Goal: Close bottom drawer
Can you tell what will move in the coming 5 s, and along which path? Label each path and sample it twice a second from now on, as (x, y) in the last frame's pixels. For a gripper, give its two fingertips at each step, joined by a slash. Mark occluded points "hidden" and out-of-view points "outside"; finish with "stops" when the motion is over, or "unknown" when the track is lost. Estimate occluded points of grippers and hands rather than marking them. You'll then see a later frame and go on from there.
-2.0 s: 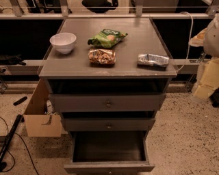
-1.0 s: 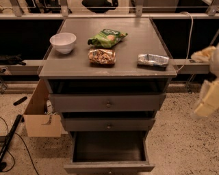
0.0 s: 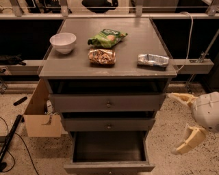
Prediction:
robot gripper with yellow fingers: (168, 95)/(172, 152) (164, 102)/(162, 154) (160, 109)/(151, 156) (159, 121)/(141, 159) (159, 126)/(140, 161) (151, 130)/(136, 167) (149, 134)/(137, 171) (154, 139)/(142, 173) (154, 142)/(144, 174) (149, 146)/(141, 171) (143, 151)/(138, 167)

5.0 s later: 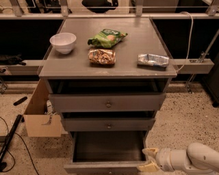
robot gripper with yellow fingers: (143, 151)/(138, 167) (138, 158)/(136, 168) (133, 165)/(134, 168) (136, 167)/(137, 170) (134, 167)/(135, 170) (133, 169)/(134, 172) (132, 171)/(133, 174) (129, 172)/(129, 174) (127, 173)/(127, 174) (127, 171)/(128, 174) (128, 168)/(128, 174)

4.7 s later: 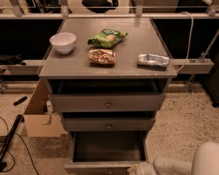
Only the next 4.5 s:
gray drawer with metal knob: (109, 152) (109, 148) (109, 144) (109, 144) (109, 144) (109, 144) (109, 144) (109, 143) (109, 139) (109, 135)
robot gripper with yellow fingers: (127, 170)/(129, 174) (128, 167)/(128, 174) (129, 165)/(127, 174) (127, 164)/(127, 168) (125, 159)/(125, 161) (124, 159)/(124, 161) (124, 161)/(124, 163) (124, 159)/(122, 164) (127, 152)/(120, 165) (130, 147)/(119, 166)

